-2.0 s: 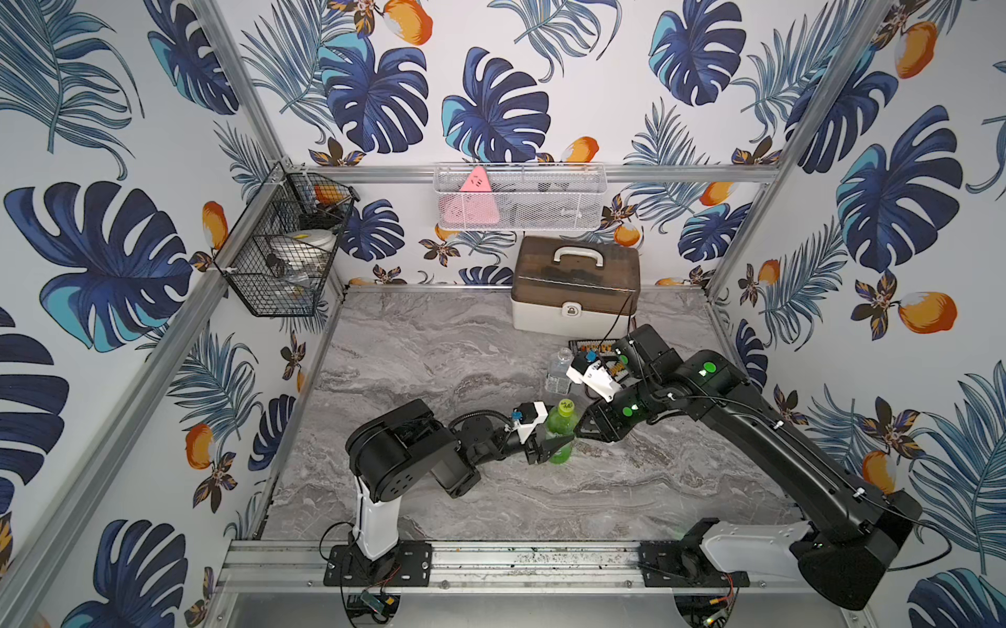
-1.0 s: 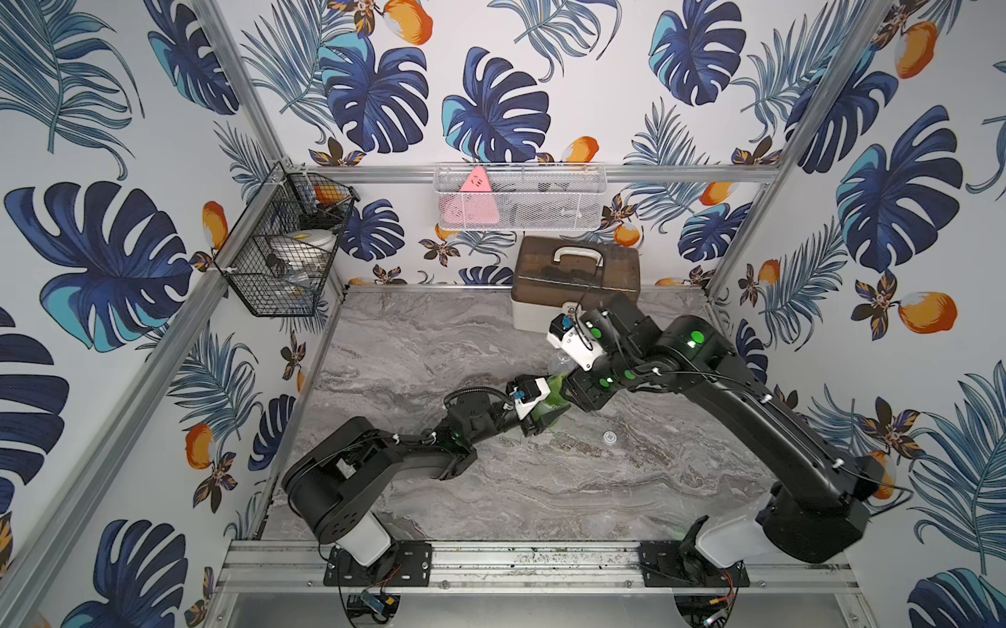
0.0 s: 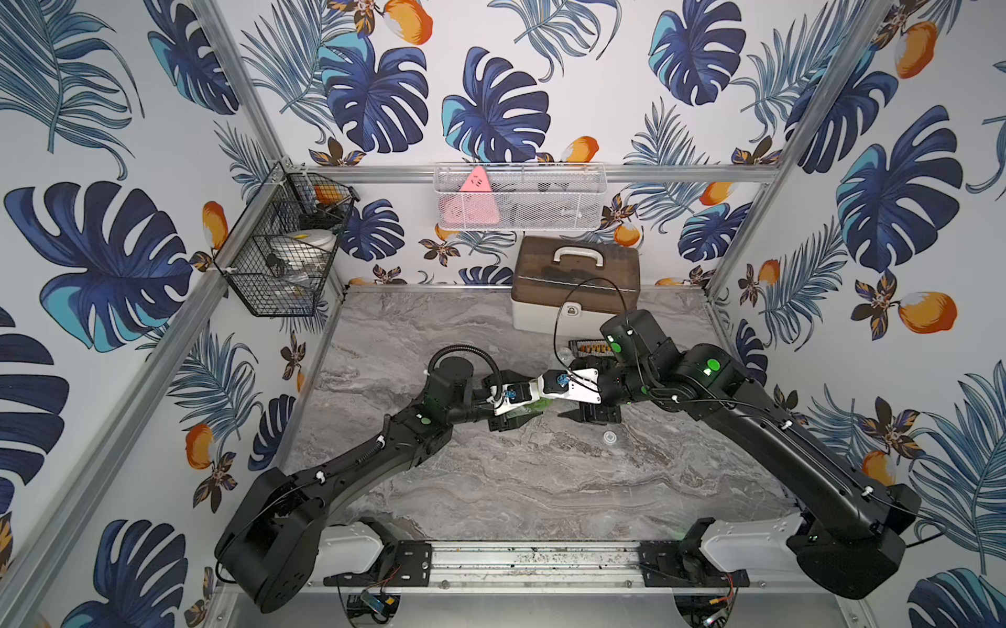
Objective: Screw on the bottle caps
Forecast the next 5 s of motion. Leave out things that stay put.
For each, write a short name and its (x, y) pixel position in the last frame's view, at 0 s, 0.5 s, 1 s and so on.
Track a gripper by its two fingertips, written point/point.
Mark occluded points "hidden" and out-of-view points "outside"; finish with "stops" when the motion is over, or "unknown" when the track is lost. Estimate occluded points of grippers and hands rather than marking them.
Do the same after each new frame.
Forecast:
green bottle: (530, 405) (529, 405) (528, 406) (522, 394) (520, 378) (518, 392) (517, 403) (517, 405) (517, 408) (516, 392) (511, 382)
robot's left gripper: (535, 381)/(541, 411) (538, 385)/(542, 415) (537, 387)/(542, 417) (533, 379)/(542, 408) (535, 365)/(548, 391) (526, 375)/(531, 405) (533, 389)/(535, 420) (534, 391)/(537, 422) (531, 393)/(534, 423) (525, 377)/(536, 405) (513, 362)/(525, 388)
robot's right gripper: (561, 414)/(559, 383) (557, 409)/(554, 384) (553, 403)/(551, 388) (545, 391)/(551, 380) (548, 364)/(564, 373) (564, 395)/(575, 365) (559, 417)/(554, 389) (554, 411)/(549, 392) (549, 408)/(546, 393) (541, 386)/(552, 382) (557, 349)/(577, 348)

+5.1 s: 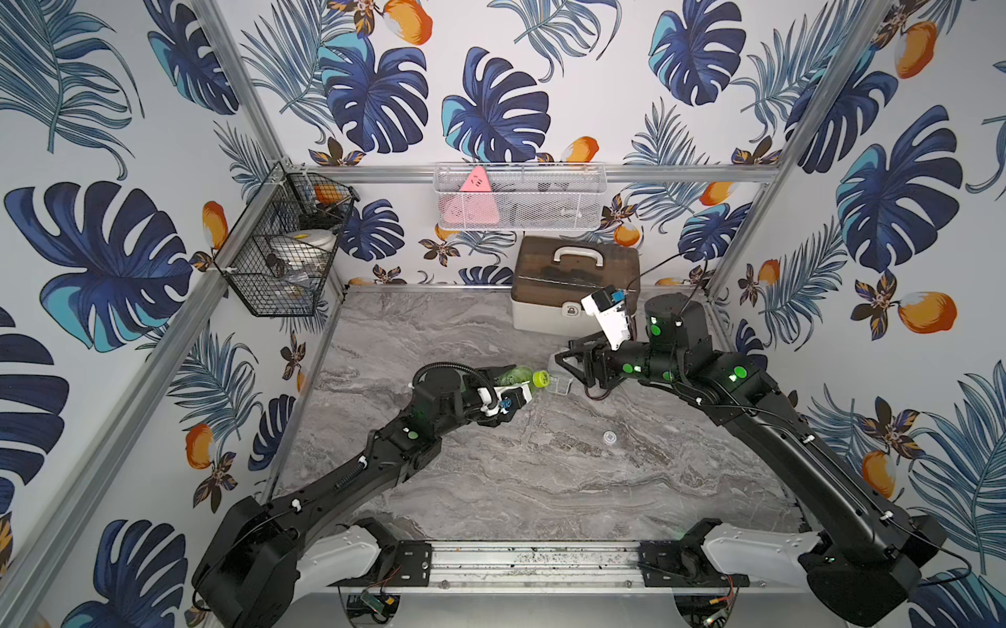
green bottle: (509, 380) (517, 402) (517, 403) (516, 403) (516, 403) (516, 395) (527, 400) (533, 408) (553, 404) (646, 380) (654, 369)
yellow bottle cap: (539, 378) (547, 400) hidden hidden hidden (555, 389) (547, 373) (551, 378) (569, 367) hidden hidden
robot's left gripper: (515, 367)/(524, 395) (529, 387)/(533, 418) (532, 389)/(534, 420) (530, 390)/(533, 420) (526, 388)/(536, 416) (526, 378)/(538, 403) (530, 378)/(545, 404) (537, 379)/(552, 404) (537, 374)/(558, 417) (520, 366)/(547, 400) (509, 365)/(538, 394)
robot's right gripper: (557, 358)/(576, 344) (564, 416)/(559, 384) (556, 411)/(551, 390) (551, 406)/(548, 393) (544, 400)/(551, 392) (551, 366)/(568, 372) (545, 380)/(561, 368) (535, 373)/(545, 363) (551, 366)/(559, 359) (641, 334)/(653, 330) (666, 319)/(678, 318)

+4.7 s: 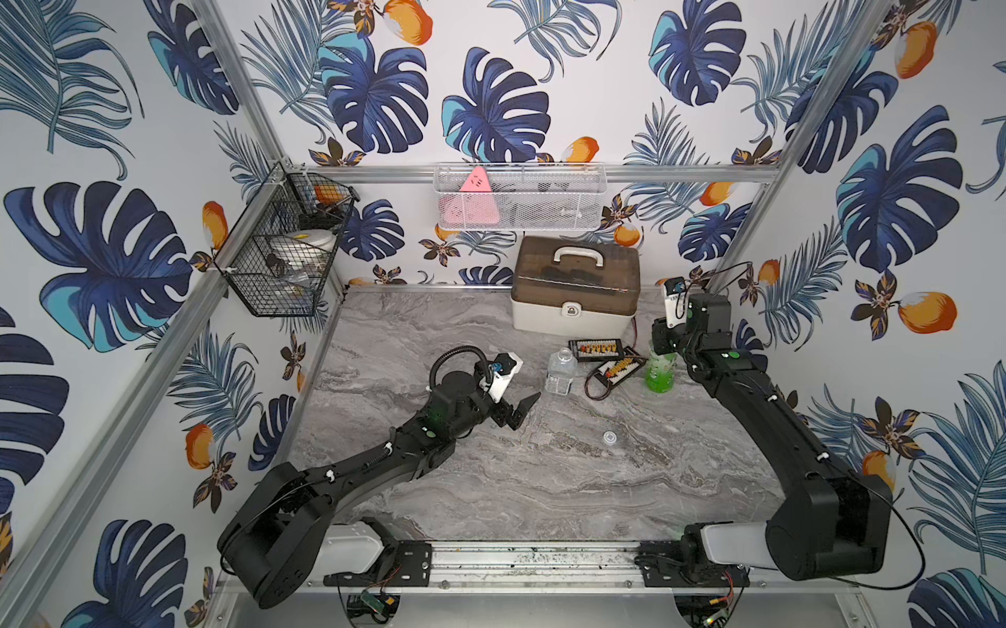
green bottle: (660, 369) (648, 370) (631, 371) (623, 372) (624, 374) (627, 372) (629, 370) (630, 369) (630, 369) hidden hidden
clear bottle: (560, 372) (560, 372) (560, 372) (560, 372) (560, 372) (560, 372) (560, 372) (560, 373) (561, 383) (559, 408) (561, 418)
robot's left gripper: (509, 365)/(539, 394) (509, 365)/(539, 394) (509, 365)/(538, 394) (509, 363)/(539, 393) (510, 363)/(539, 393) (511, 364)/(540, 394) (504, 361)/(532, 389) (509, 364)/(535, 393) (519, 372)/(539, 403) (543, 391)/(553, 422) (558, 403)/(568, 436)
robot's right gripper: (658, 322)/(670, 320) (658, 330)/(669, 329) (634, 333)/(644, 330) (626, 337)/(636, 334) (624, 341)/(648, 335) (628, 331)/(662, 323) (579, 342)/(603, 325) (548, 357)/(563, 344) (550, 359)/(557, 352) (551, 391)/(555, 382) (552, 400)/(556, 390)

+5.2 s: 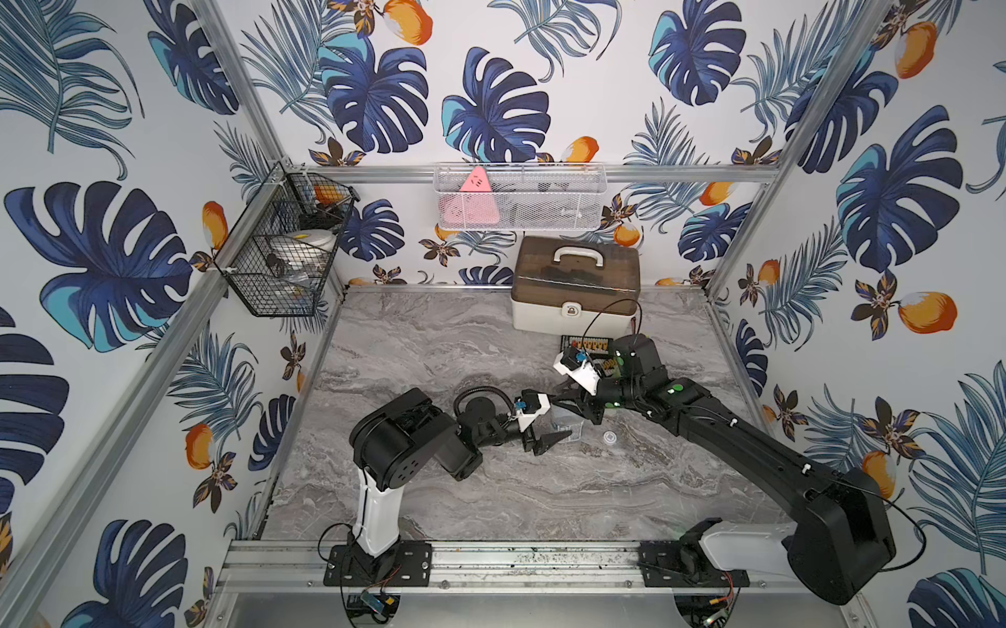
clear bottle: (563, 419) (561, 418) (550, 412) (545, 407) (546, 407) (549, 409) (554, 415) (558, 422) (561, 429) stops
robot's left gripper: (560, 399)/(571, 433) (561, 404)/(570, 432) (547, 397)/(558, 423) (543, 394)/(555, 420) (544, 395)/(556, 420) (546, 396)/(557, 422) (548, 398)/(559, 424) (561, 408)/(569, 437) (569, 416)/(576, 445) stops
robot's right gripper: (552, 401)/(556, 391) (552, 402)/(559, 385) (580, 396)/(598, 378) (604, 449)/(616, 429) (604, 444)/(613, 429) (604, 443)/(612, 431) (606, 443)/(612, 435) (608, 408)/(615, 400) (589, 408)/(596, 397) (576, 420)/(582, 409) (573, 418)/(579, 407)

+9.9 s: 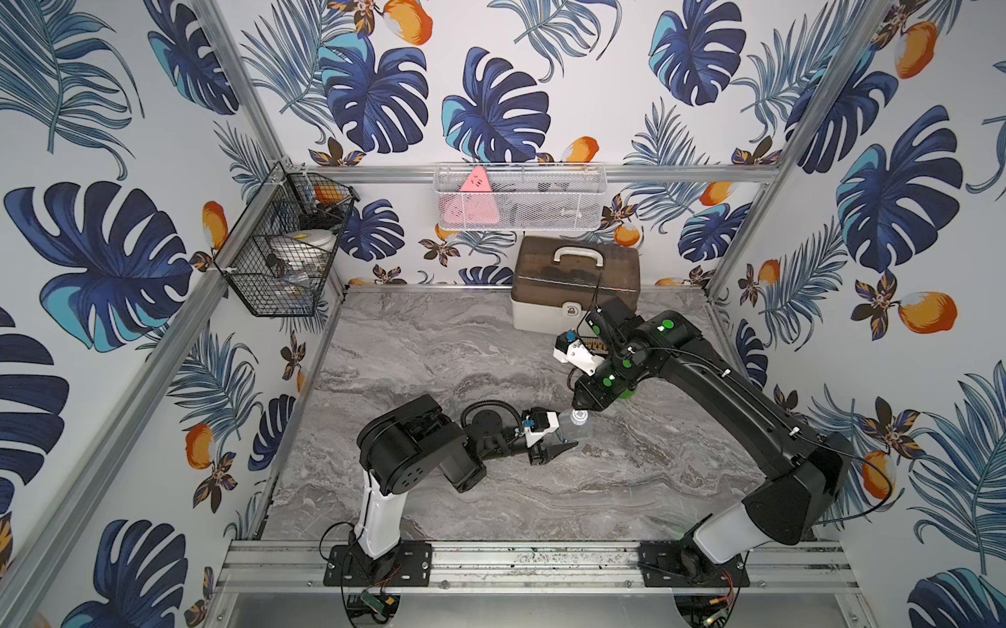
clear bottle: (564, 432) (564, 432) (564, 430) (564, 430) (564, 430) (564, 430) (563, 428) (564, 428) (564, 429) (564, 427) (556, 411)
white bottle cap: (578, 416) (578, 415) (578, 413) (578, 413) (578, 413) (578, 413) (577, 410) (578, 412) (578, 413) (578, 410) (568, 392)
robot's left gripper: (569, 417)/(577, 444) (569, 416)/(576, 443) (569, 416)/(577, 442) (569, 415)/(577, 441) (569, 416)/(577, 441) (569, 416)/(577, 442) (569, 414)/(577, 440) (569, 414)/(577, 440) (569, 414)/(577, 440) (569, 413)/(577, 438) (557, 399)/(567, 422)
robot's right gripper: (575, 407)/(581, 401) (581, 412)/(585, 408) (584, 427)/(590, 422) (576, 399)/(586, 394) (575, 406)/(581, 403) (580, 412)/(585, 409) (578, 434)/(584, 430) (572, 399)/(579, 395) (576, 408)/(582, 405) (583, 431)/(590, 427) (593, 387)/(630, 366)

